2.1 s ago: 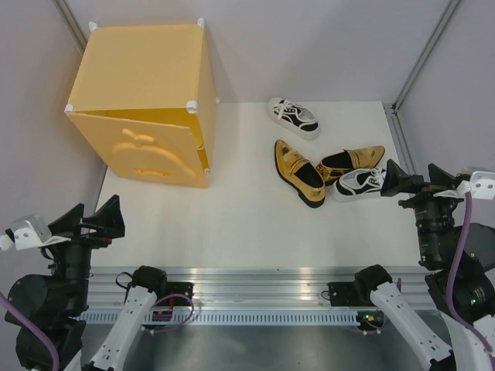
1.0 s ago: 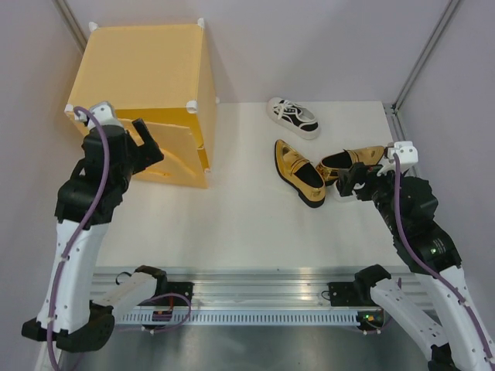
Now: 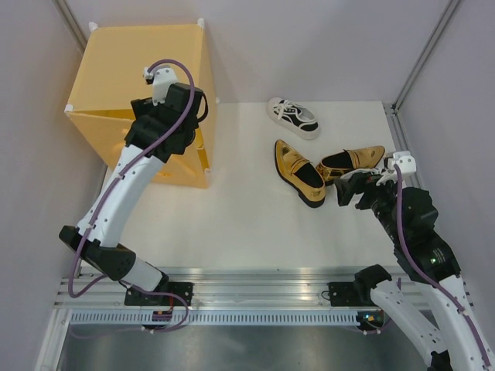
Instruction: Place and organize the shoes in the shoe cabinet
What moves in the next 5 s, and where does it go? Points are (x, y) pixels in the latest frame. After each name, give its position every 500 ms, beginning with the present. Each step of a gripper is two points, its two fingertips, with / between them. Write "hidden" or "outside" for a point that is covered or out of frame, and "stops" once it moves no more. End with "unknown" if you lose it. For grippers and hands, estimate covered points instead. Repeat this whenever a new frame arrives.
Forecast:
yellow cabinet door: (144, 152) (137, 160) (130, 170) (121, 176) (114, 181) stops
robot's left gripper: (148, 126)/(179, 117) (128, 146)/(161, 137) (103, 167)/(135, 153) (76, 180)/(107, 163) (67, 179)/(99, 163) (107, 155)/(138, 141) (198, 135)/(224, 132) (197, 118)/(223, 116) (198, 120)/(223, 119) (199, 115)/(226, 115) (164, 160)/(194, 157)
robot's right gripper: (336, 178)/(365, 175) (339, 177)/(369, 175) (336, 178)/(365, 175) (329, 178)/(357, 174) (325, 180)/(352, 175) (293, 174)/(315, 167) (261, 181)/(280, 170) (250, 194)/(269, 181) (258, 195)/(278, 182) (265, 198)/(285, 185) (272, 203)/(293, 190)

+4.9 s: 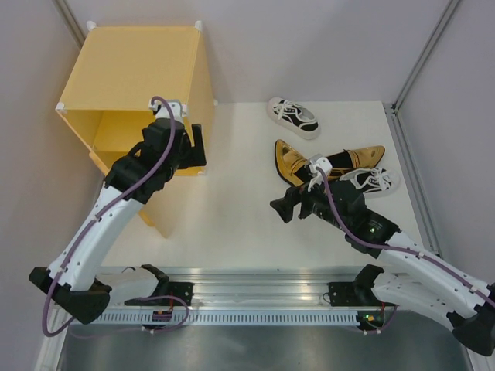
yellow cabinet door: (114, 181) (105, 186) (94, 191) stops
gold loafer: (299, 173) (299, 173) (299, 173) (299, 173) (293, 175) (285, 177) (250, 195) (241, 200) (241, 201) stops
robot's left gripper: (170, 153)/(201, 150) (124, 197)/(155, 187) (95, 204)/(125, 189) (116, 179)/(147, 165) (144, 173)/(173, 167) (148, 176)/(176, 171) (164, 177)/(190, 174) (206, 186)/(232, 187) (244, 204)/(271, 210) (251, 215)/(272, 222) (252, 212)/(270, 216)
robot's right gripper: (271, 202)/(292, 189) (275, 205)/(296, 192) (289, 197)/(314, 190) (312, 185)/(339, 187) (318, 175)/(334, 177) (302, 189)/(302, 189) (268, 204)/(269, 204) (249, 194)/(264, 196) (315, 178)/(339, 187) (332, 191)/(357, 201) (331, 193)/(356, 203)

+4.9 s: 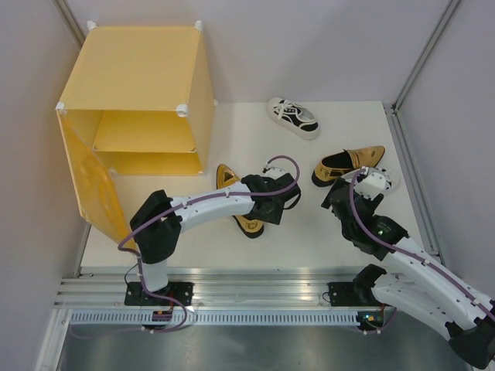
gold loafer: (241, 201) (229, 207) (218, 214) (194, 211) (168, 185) (154, 159) (143, 135) (138, 123) stops
robot's left gripper: (252, 214)/(271, 219) (255, 214)/(261, 215) (232, 224)/(232, 224) (205, 225)/(205, 225) (186, 198)/(186, 198) (165, 162)/(165, 162) (155, 149)/(155, 149) (151, 148)/(151, 148) (150, 140)/(151, 140) (144, 128)/(152, 132) (130, 125)/(160, 133)
robot's right gripper: (331, 193)/(356, 203) (331, 194)/(356, 203) (329, 194)/(354, 203) (327, 194)/(352, 202) (326, 194)/(351, 202) (325, 193)/(350, 201) (319, 195)/(344, 201) (316, 196)/(341, 201) (313, 199)/(338, 203) stops

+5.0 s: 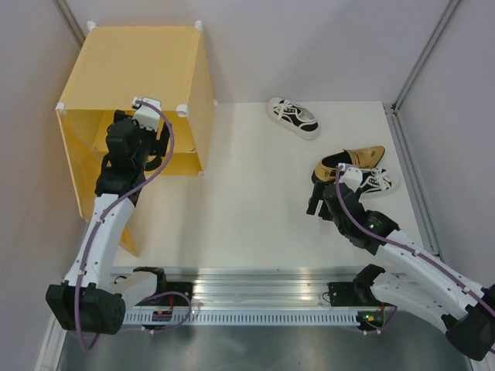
gold loafer: (140, 120) (140, 120) (140, 120) (140, 120) (140, 120) (142, 118) (143, 114) stops
robot's left gripper: (130, 126)/(159, 133) (122, 155)/(150, 146) (132, 170)/(157, 158) (137, 168)/(159, 157) (137, 162)/(156, 153) (131, 155)/(150, 151) (128, 149)/(148, 147) (128, 144)/(148, 143) (128, 143)/(148, 142) stops
robot's right gripper: (310, 200)/(335, 204) (311, 203)/(335, 207) (312, 206)/(337, 210) (312, 207)/(336, 211) (313, 207)/(337, 211) (313, 207)/(338, 210) (313, 207)/(338, 210) (312, 209)/(336, 212) (311, 210)/(335, 212) stops

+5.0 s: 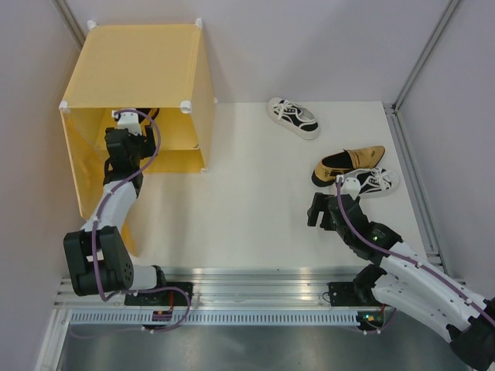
robot's left gripper: (126, 140)/(150, 139) (125, 142)/(147, 140) (131, 150)/(146, 147) (133, 148)/(146, 146) (133, 144)/(146, 142) (126, 143)/(147, 139) (118, 154)/(146, 147) (134, 175)/(161, 169) (148, 188)/(175, 186) stops
robot's right gripper: (309, 211)/(333, 213) (307, 213)/(331, 214) (306, 213)/(330, 214) (306, 213)/(330, 214) (306, 213)/(330, 214) (306, 213)/(330, 214) (306, 213)/(330, 214) (313, 187)/(339, 190) (340, 152)/(361, 160) (351, 156)/(360, 158) (353, 156)/(353, 156)

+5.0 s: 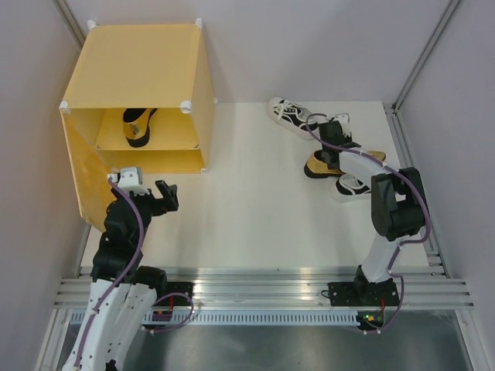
gold loafer: (343, 164) (265, 188) (258, 197) (258, 197) (258, 197) (258, 197) (258, 197) (257, 197) (249, 198) (226, 204) (201, 213)
robot's left gripper: (147, 188)/(174, 185) (147, 188)/(175, 185) (152, 189)/(179, 186) (188, 187)/(212, 189) (238, 204)/(263, 214) (255, 209)/(272, 220) (257, 216)/(267, 222) (256, 216)/(262, 220) (258, 219)/(258, 219) (234, 222)/(234, 222) (208, 231)/(208, 231)
robot's right gripper: (350, 157)/(350, 157) (272, 173)/(272, 173) (256, 190)/(260, 183) (259, 180)/(274, 170) (312, 182)/(340, 182) (328, 194)/(355, 199) (326, 196)/(353, 200) stops

